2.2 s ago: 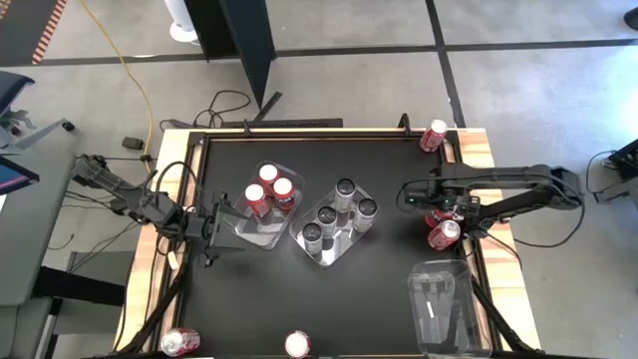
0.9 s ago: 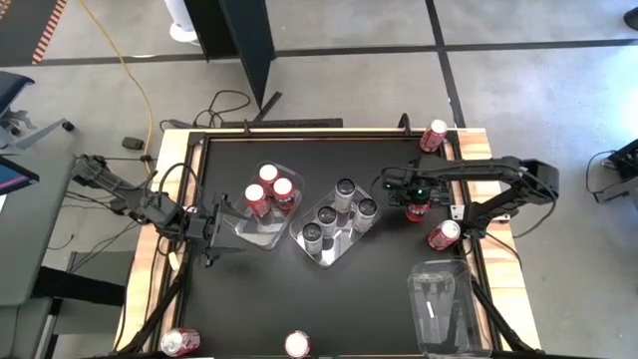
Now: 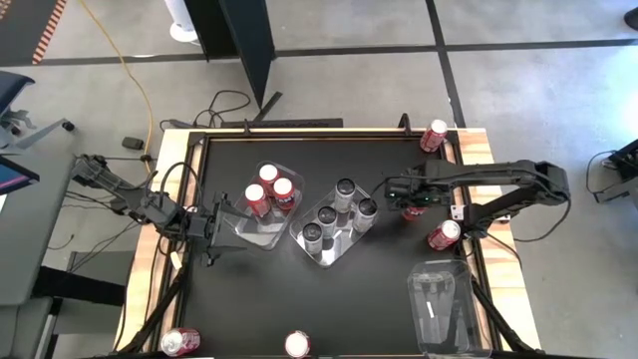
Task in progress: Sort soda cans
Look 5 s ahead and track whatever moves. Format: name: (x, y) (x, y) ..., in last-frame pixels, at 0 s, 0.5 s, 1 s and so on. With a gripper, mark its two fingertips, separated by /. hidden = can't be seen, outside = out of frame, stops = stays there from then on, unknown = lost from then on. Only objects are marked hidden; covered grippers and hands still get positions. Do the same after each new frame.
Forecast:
red cola can: (416, 204) (413, 183) (342, 161) (315, 178) (287, 196) (272, 206) stops
left gripper: (250, 218)/(246, 249) (250, 218)/(246, 249) (247, 207)/(247, 239) (238, 196)/(239, 227) (229, 184)/(230, 214) (226, 181)/(228, 210) (238, 194)/(240, 217) (256, 201)/(255, 221) (267, 203)/(266, 220) (272, 203)/(271, 219) (273, 203)/(272, 219)
right gripper: (413, 196)/(414, 214) (411, 176)/(409, 193) (341, 152)/(336, 170) (312, 170)/(314, 188) (283, 189)/(291, 207) (265, 200)/(278, 218) stops

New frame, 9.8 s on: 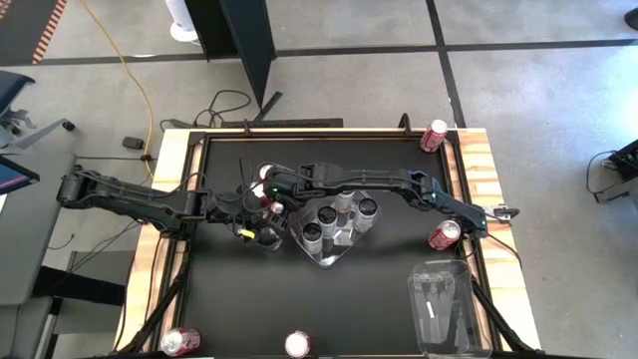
left gripper: (275, 203)/(274, 220) (275, 203)/(274, 220) (275, 203)/(274, 220) (275, 203)/(273, 221) (273, 200)/(271, 223) (265, 198)/(263, 224) (261, 200)/(259, 226) (262, 203)/(260, 229) (261, 206)/(257, 231) (253, 217)/(248, 238) (250, 221)/(245, 241)
right gripper: (269, 205)/(282, 225) (268, 206)/(285, 228) (268, 207)/(286, 229) (268, 207)/(284, 227) (268, 207)/(281, 225) (267, 207)/(279, 225) (267, 209)/(278, 227) (268, 209)/(278, 229) (275, 211)/(284, 233) (288, 220)/(296, 247) (321, 232)/(329, 262)

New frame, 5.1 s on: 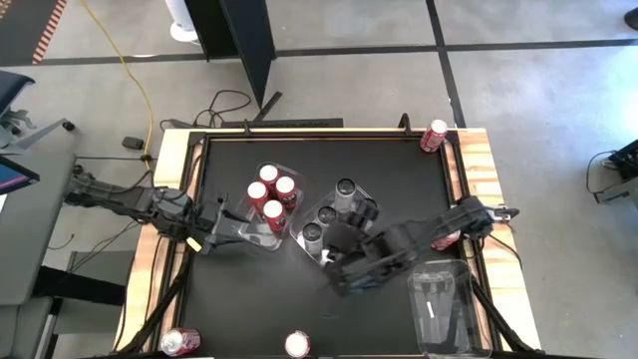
right gripper: (329, 234)/(337, 265) (333, 206)/(337, 237) (339, 177)/(341, 207) (405, 183)/(409, 215) (430, 200)/(443, 236) (429, 214)/(445, 244) (428, 222)/(443, 248) (428, 224)/(443, 249) (429, 225)/(443, 249) stops

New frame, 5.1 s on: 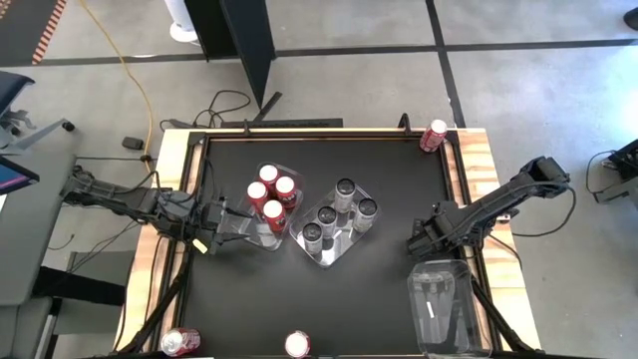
dark red soda can: hidden hidden hidden hidden hidden hidden (419, 229) (424, 252) (431, 281) hidden hidden
left gripper: (252, 216)/(250, 236) (252, 216)/(250, 236) (252, 216)/(250, 236) (252, 216)/(250, 236) (252, 216)/(250, 236) (252, 216)/(250, 236) (252, 215)/(250, 234) (253, 212)/(251, 231) (253, 209)/(252, 227) stops
right gripper: (433, 228)/(443, 246) (433, 229)/(443, 246) (434, 229)/(444, 246) (433, 229)/(443, 246) (425, 228)/(435, 245) (421, 225)/(431, 242) (413, 223)/(424, 240) (416, 246)/(430, 260) (422, 275)/(439, 287) (421, 287)/(438, 298) (418, 288)/(435, 299)

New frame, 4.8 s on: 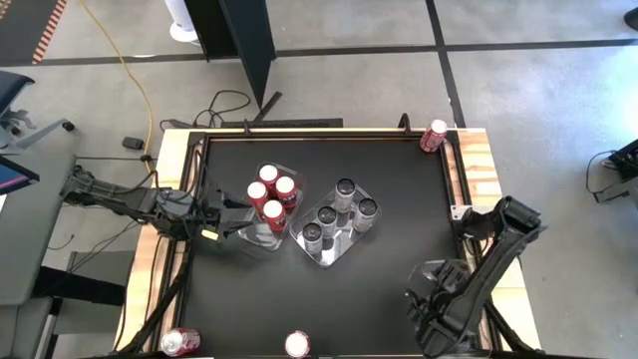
clear plastic bin: (445, 308) (445, 307) (443, 305) (434, 295) (412, 274) (405, 268) (398, 269) stops
right gripper: (420, 291)/(437, 302) (416, 283)/(432, 295) (409, 277)/(425, 290) (398, 267)/(413, 280) (381, 246)/(394, 261) (375, 240)/(386, 255) (374, 238)/(385, 254) (372, 236)/(387, 255) (370, 233)/(390, 256) (365, 208)/(377, 236) (353, 161)/(354, 190)

